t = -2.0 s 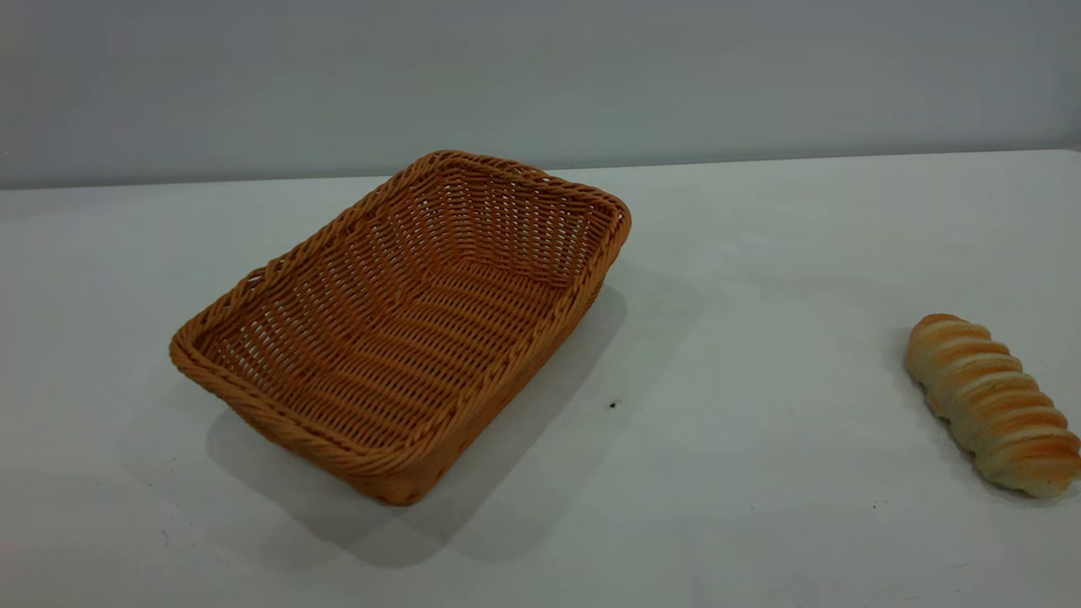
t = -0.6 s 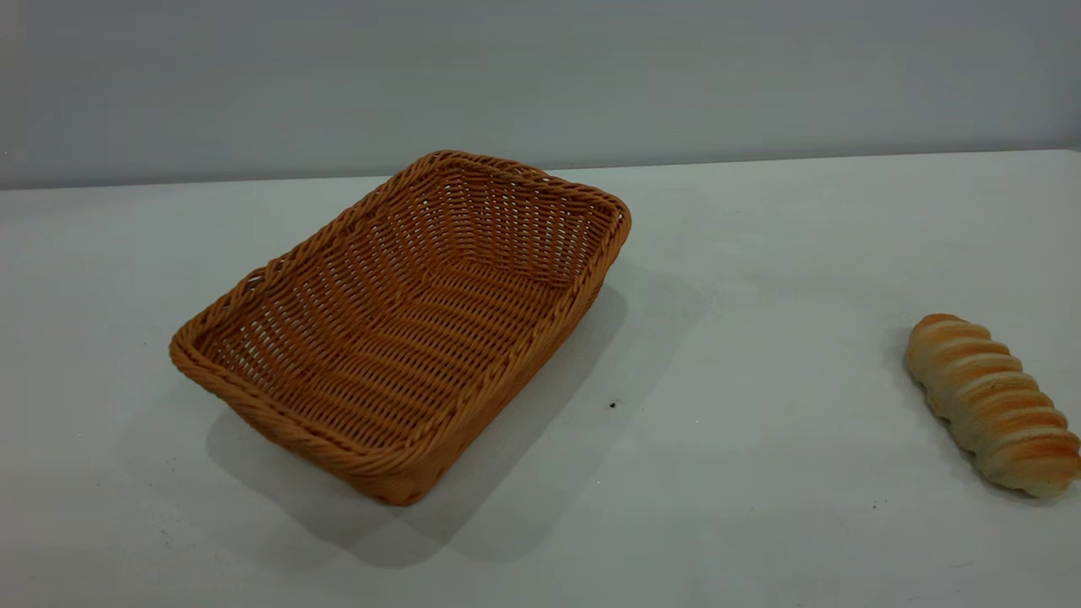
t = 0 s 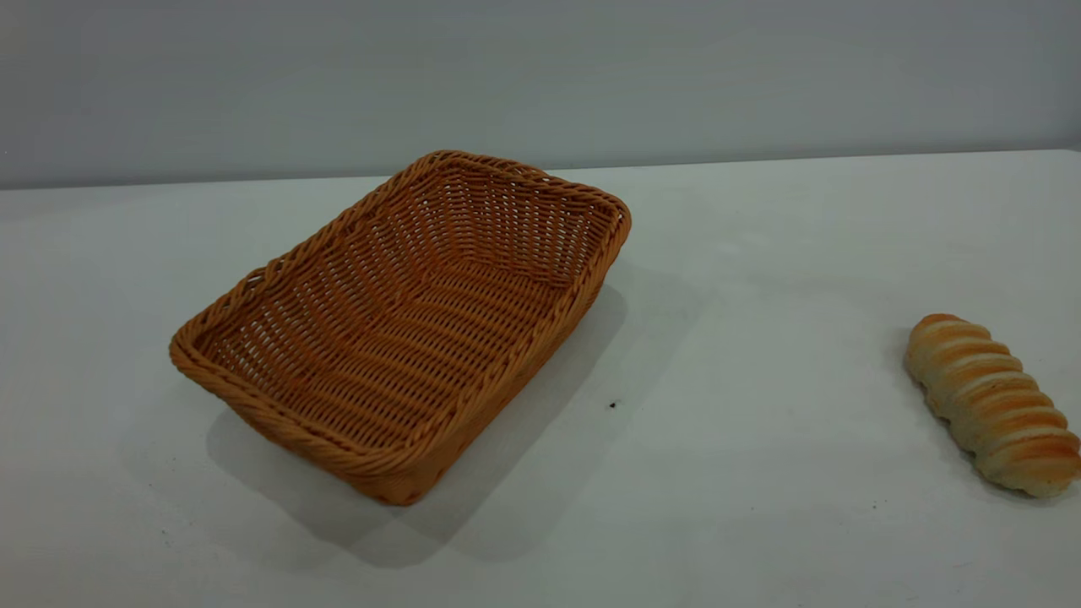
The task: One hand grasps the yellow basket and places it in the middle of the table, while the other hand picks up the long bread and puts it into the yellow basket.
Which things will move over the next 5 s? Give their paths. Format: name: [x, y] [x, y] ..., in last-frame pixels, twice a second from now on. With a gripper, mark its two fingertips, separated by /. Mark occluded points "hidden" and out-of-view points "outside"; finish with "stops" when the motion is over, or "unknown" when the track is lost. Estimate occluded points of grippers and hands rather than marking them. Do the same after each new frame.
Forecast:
yellow-brown wicker basket: [405, 324] [405, 324] [405, 324] [405, 324] [405, 324] [405, 324] [405, 324] [407, 324] [460, 326] [512, 328] [564, 329]
robot's left gripper: outside outside outside outside/[8, 261] [75, 349]/[177, 317] [152, 384]/[245, 346] [167, 404]/[255, 359] [213, 428]/[290, 386] [266, 392]/[281, 383] [322, 299]/[336, 291] [330, 305]/[345, 298]

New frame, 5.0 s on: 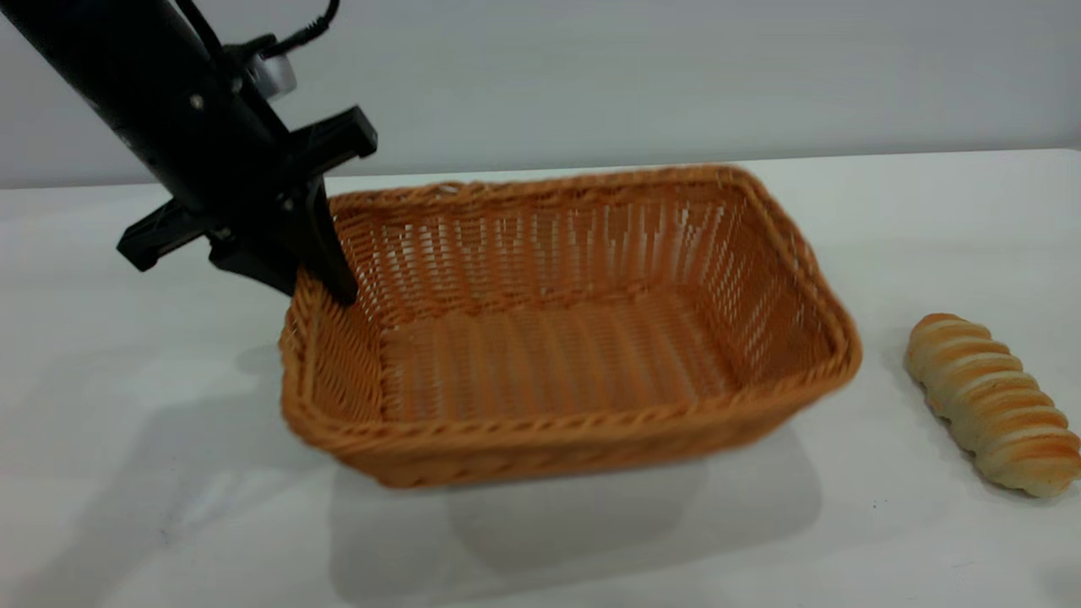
yellow-brown wicker basket: [564, 329] [545, 392] [538, 404] stops
long ridged bread: [993, 405] [993, 405] [993, 405] [993, 405] [993, 405] [993, 405] [992, 406] [990, 408] [990, 377] [989, 273] [912, 209]
robot's left gripper: [330, 305]/[345, 298] [327, 355]/[342, 349] [289, 369]/[364, 346] [220, 338]/[301, 331] [146, 226]/[225, 230] [40, 24]/[135, 18] outside outside outside outside outside
robot's right gripper: outside outside outside outside outside [1022, 339]/outside [982, 373]/[1060, 356] [972, 402]/[1047, 392] [994, 409]/[1012, 407] [1017, 326]/[1026, 325] [929, 169]/[935, 168]

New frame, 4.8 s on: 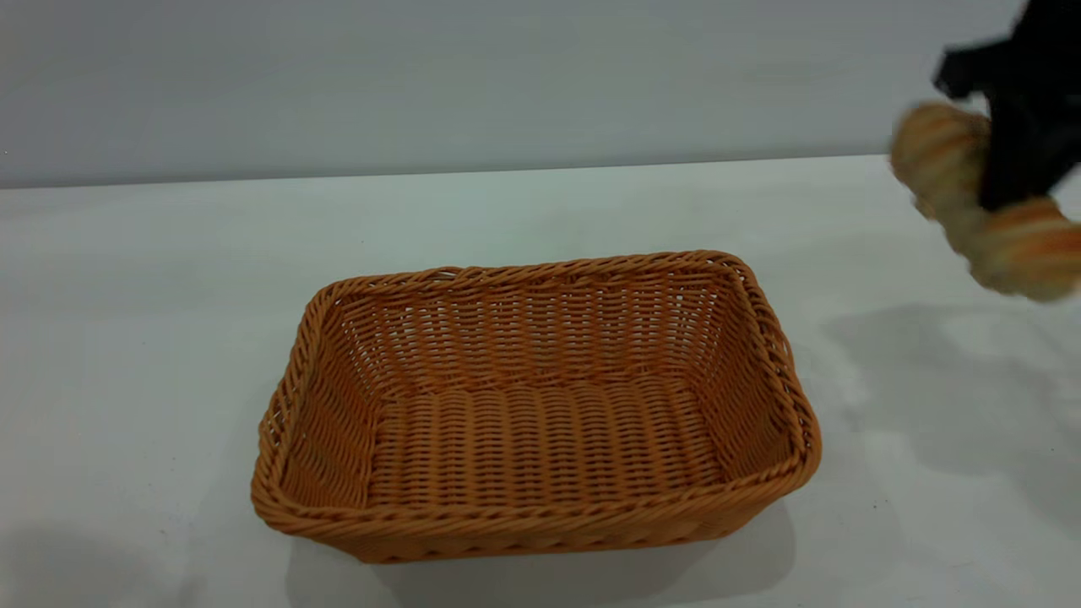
long ridged bread: [988, 203] [749, 223] [628, 294] [625, 414] [628, 428] stops
robot's right gripper: [1005, 207]/[1013, 206] [734, 182]/[740, 181] [629, 333]/[635, 331] [607, 373]/[638, 355] [586, 343]/[635, 313] [644, 168]/[697, 135] [877, 53]/[942, 21] outside outside outside outside

